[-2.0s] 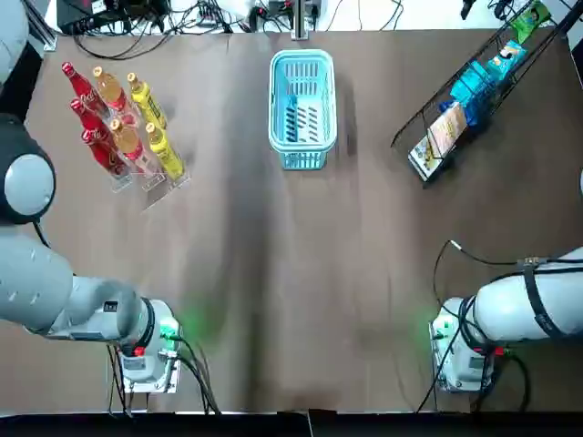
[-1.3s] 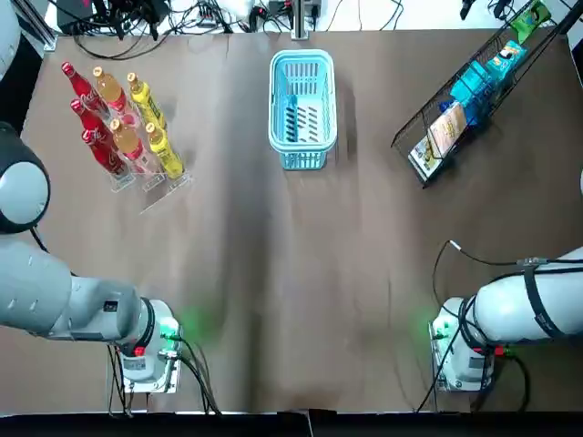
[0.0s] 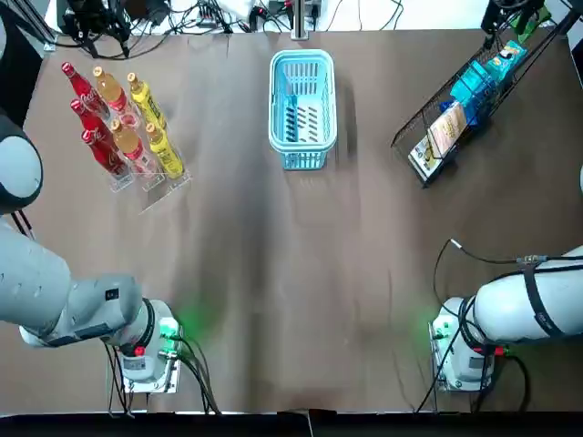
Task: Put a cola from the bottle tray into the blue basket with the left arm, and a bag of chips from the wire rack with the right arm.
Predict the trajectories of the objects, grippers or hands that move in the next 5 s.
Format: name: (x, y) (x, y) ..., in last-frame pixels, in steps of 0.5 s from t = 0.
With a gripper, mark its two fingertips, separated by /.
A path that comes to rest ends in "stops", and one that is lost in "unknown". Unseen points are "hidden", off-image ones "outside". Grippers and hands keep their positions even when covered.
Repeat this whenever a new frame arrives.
red cola bottle: (95, 127) (95, 127) (95, 127) (95, 127) (95, 127) (95, 127) (94, 125) (105, 110) (117, 93) (147, 86) (221, 105)
teal bag of chips: (506, 61) (506, 61) (506, 61) (508, 62) (511, 62) (514, 60) (515, 60) (514, 51) (513, 40) (507, 29) (473, 26)
left gripper: (94, 53)/(127, 53) (80, 84)/(107, 86) (72, 103)/(96, 107) (76, 106)/(94, 109) (80, 108)/(92, 111) (79, 107)/(89, 110) (77, 105)/(86, 108) (87, 84)/(97, 86) (98, 61)/(109, 61) (129, 51)/(141, 49) (208, 72)/(221, 71)
right gripper: (486, 47)/(515, 42) (486, 59)/(511, 51) (490, 63)/(511, 56) (494, 61)/(514, 54) (499, 60)/(515, 54) (504, 60)/(511, 56) (505, 60)/(511, 56) (504, 48)/(510, 45) (503, 35)/(510, 32) (498, 20)/(505, 18) (467, 13)/(473, 12)

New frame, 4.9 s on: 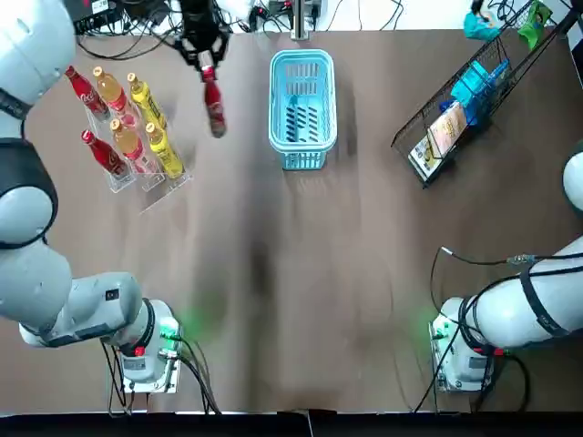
red cola bottle: (214, 104) (265, 116) (274, 117) (281, 117) (286, 117) (286, 124) (290, 129) (294, 130) (295, 131) stops
teal bag of chips: (480, 26) (427, 26) (387, 35) (347, 44) (312, 58) (305, 98) (304, 106) stops
left gripper: (201, 70)/(214, 68) (254, 88)/(266, 86) (264, 91)/(276, 89) (271, 93)/(283, 91) (277, 96)/(289, 94) (278, 106)/(290, 104) (283, 114)/(294, 112) (286, 116)/(298, 114) (265, 95)/(284, 90) (238, 68)/(265, 59) (215, 45)/(249, 33)
right gripper: (474, 14)/(480, 12) (422, 11)/(427, 10) (382, 21)/(388, 20) (343, 32)/(349, 31) (308, 41)/(316, 41) (305, 35)/(320, 39) (343, 34)/(357, 34) (406, 17)/(417, 17) (435, 10)/(450, 9) (455, 7)/(476, 4) (472, 7)/(500, 3)

